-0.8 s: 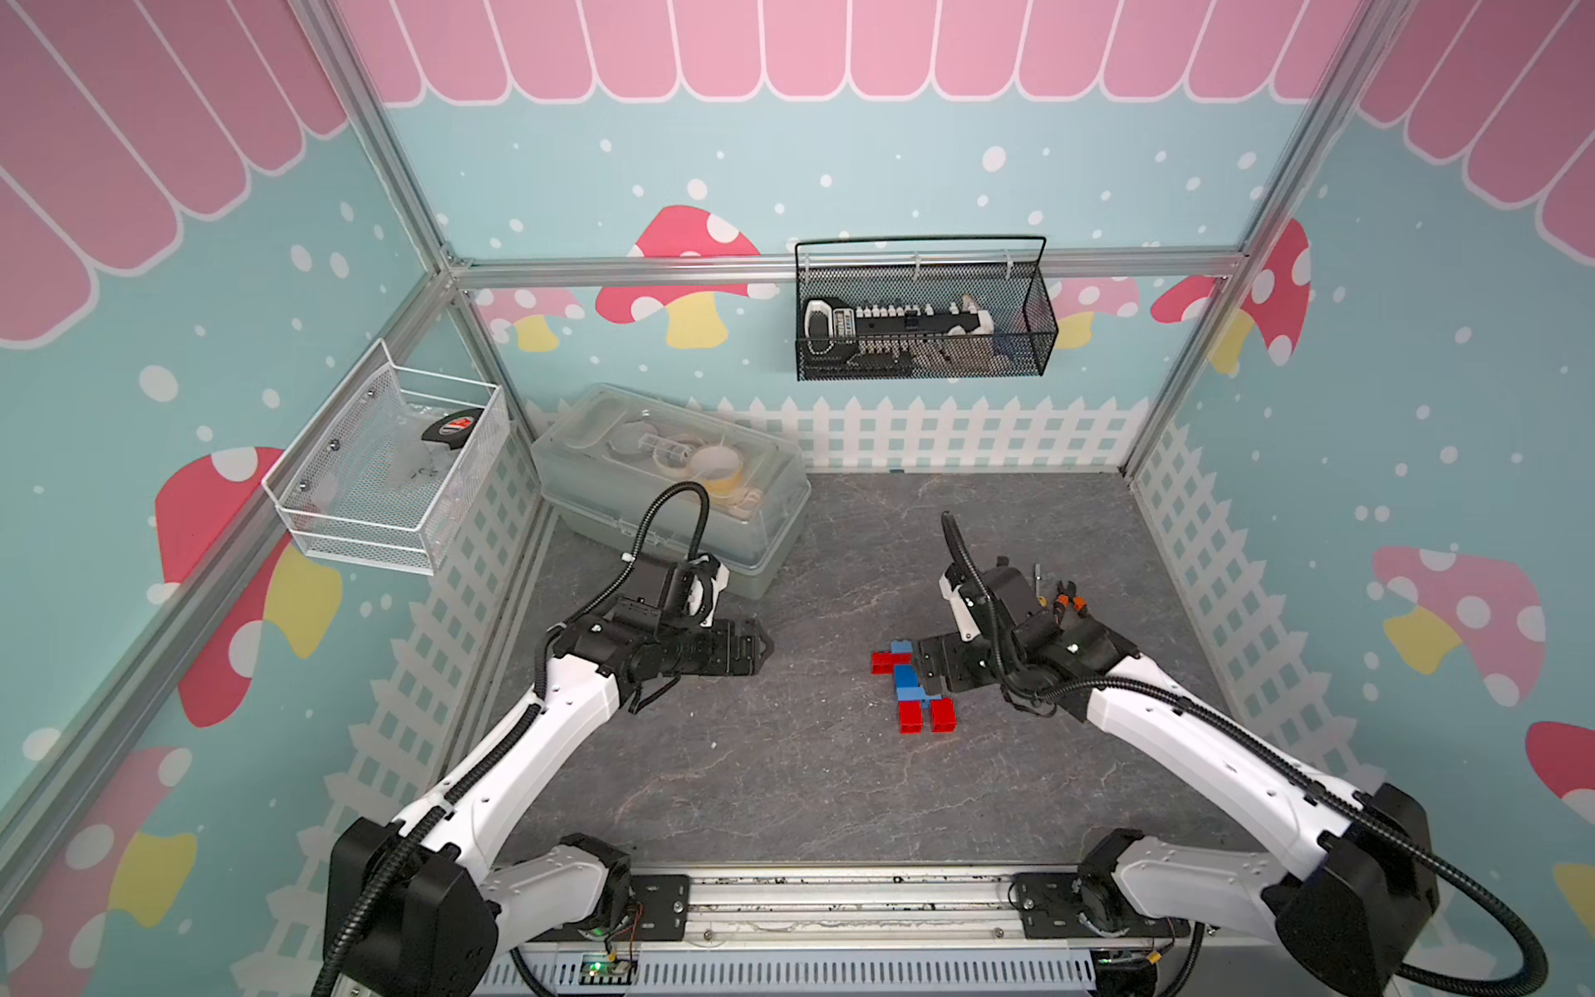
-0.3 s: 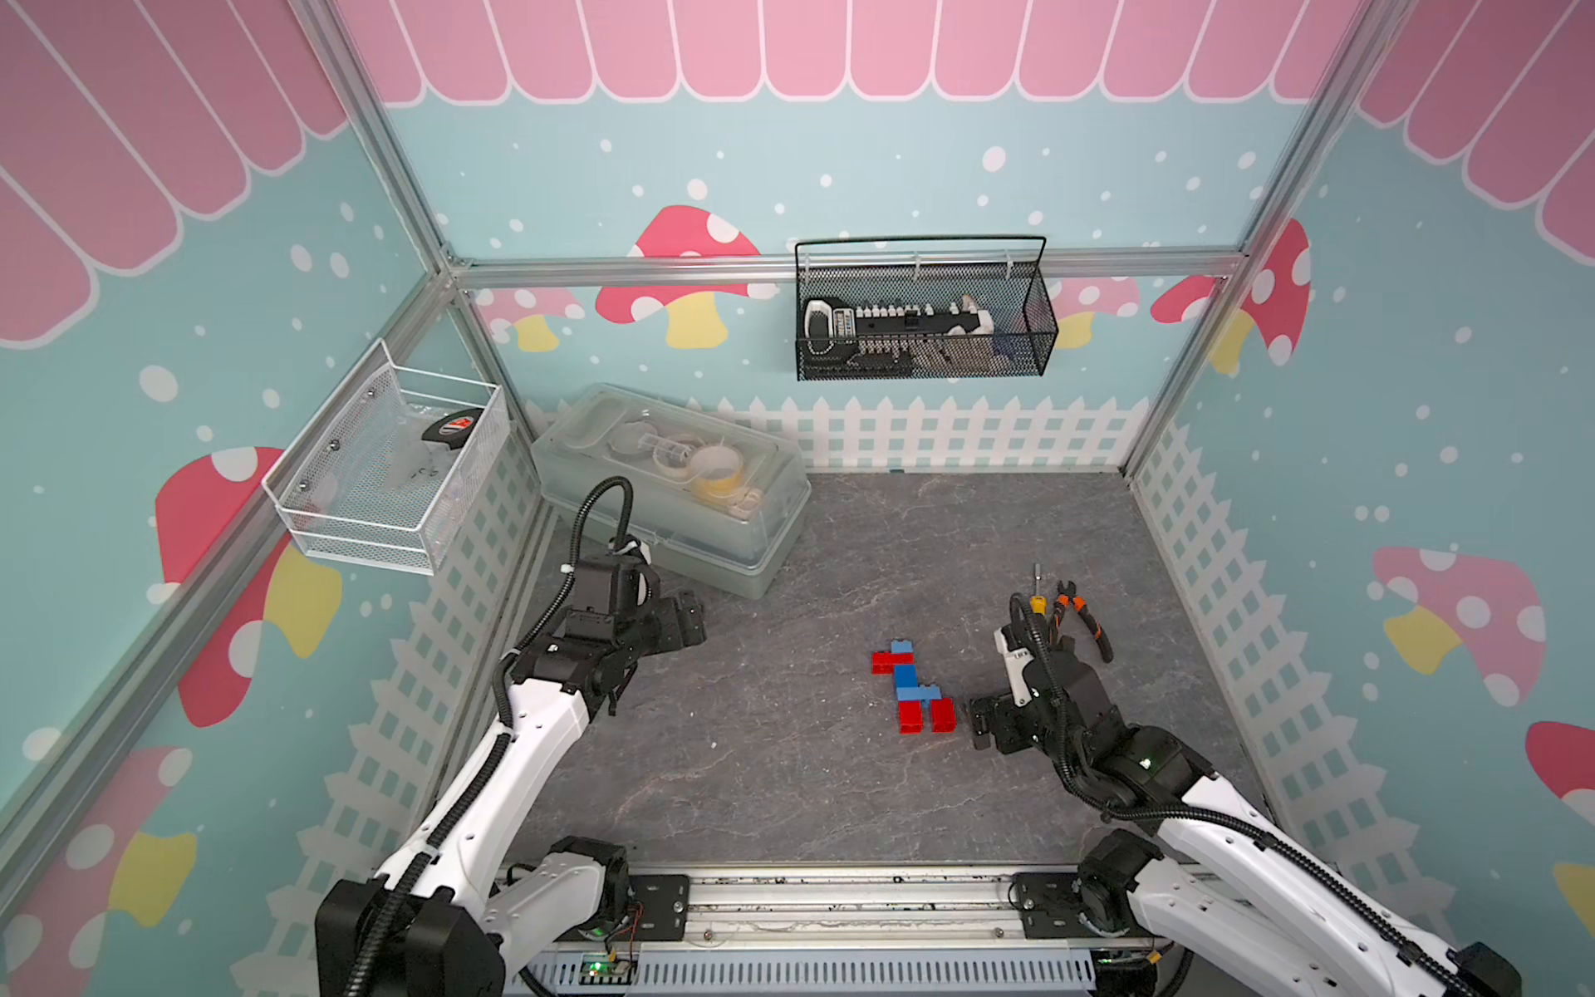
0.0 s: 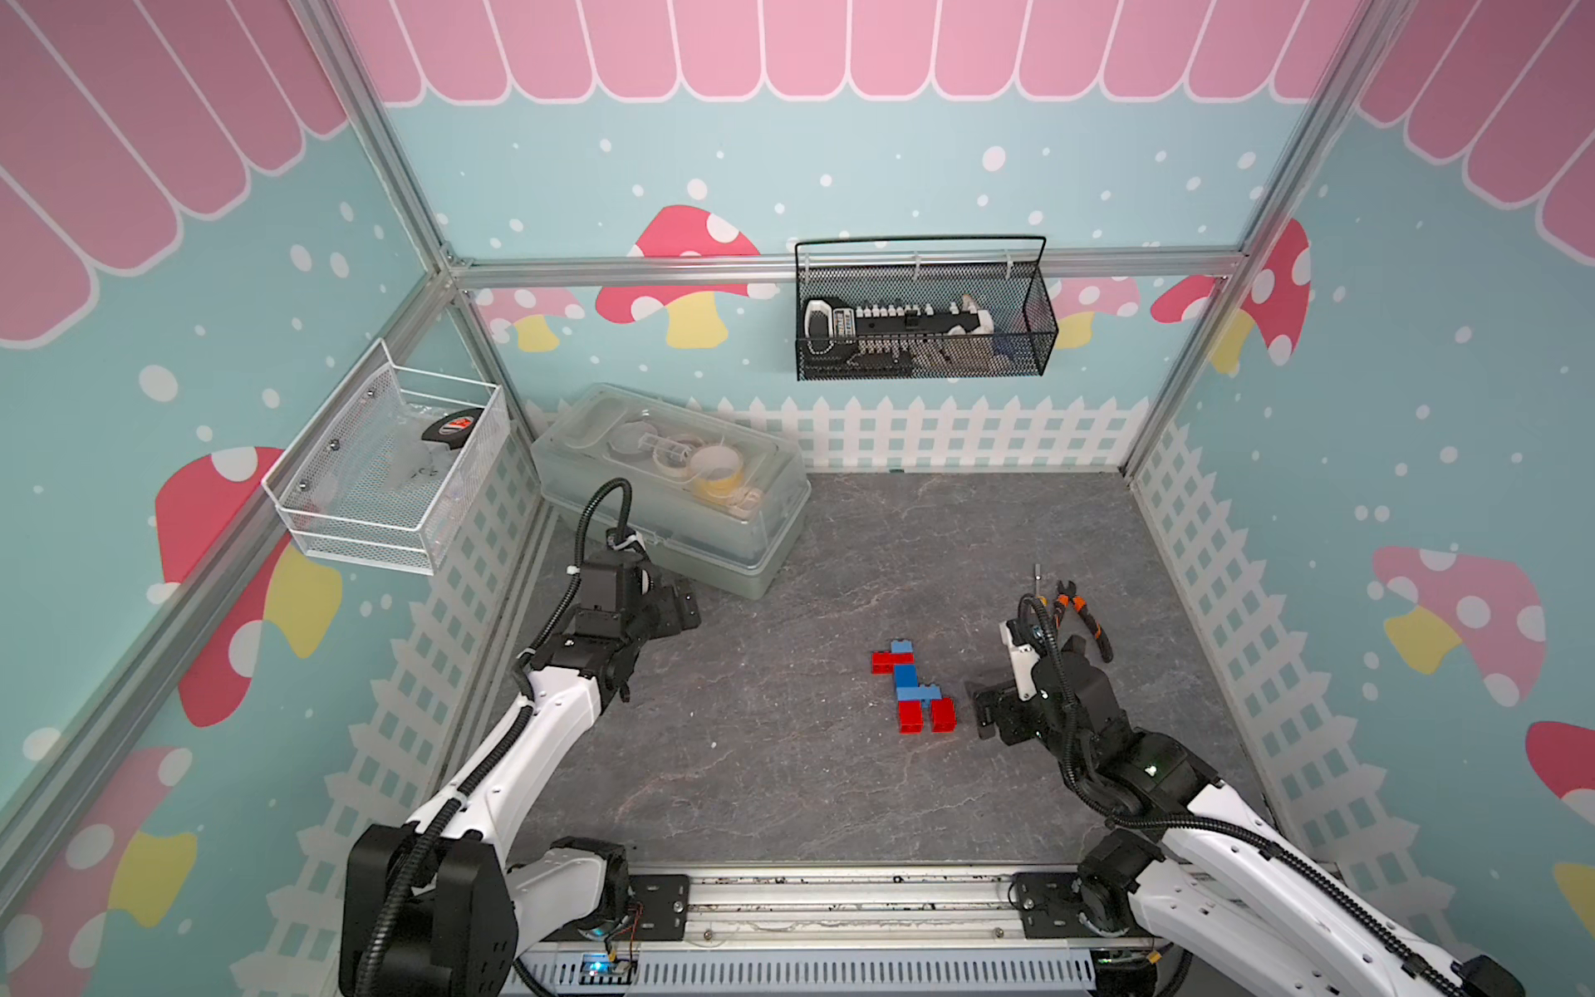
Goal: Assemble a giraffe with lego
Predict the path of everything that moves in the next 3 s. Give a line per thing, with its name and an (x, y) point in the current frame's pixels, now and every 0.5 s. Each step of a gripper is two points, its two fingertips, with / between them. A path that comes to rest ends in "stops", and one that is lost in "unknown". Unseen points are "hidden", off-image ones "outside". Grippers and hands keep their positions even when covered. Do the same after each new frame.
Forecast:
right gripper: (974, 698)/(979, 728) (1007, 661)/(1007, 693) (1019, 643)/(1017, 673) (1029, 627)/(1024, 666) (1032, 617)/(1022, 651) stops

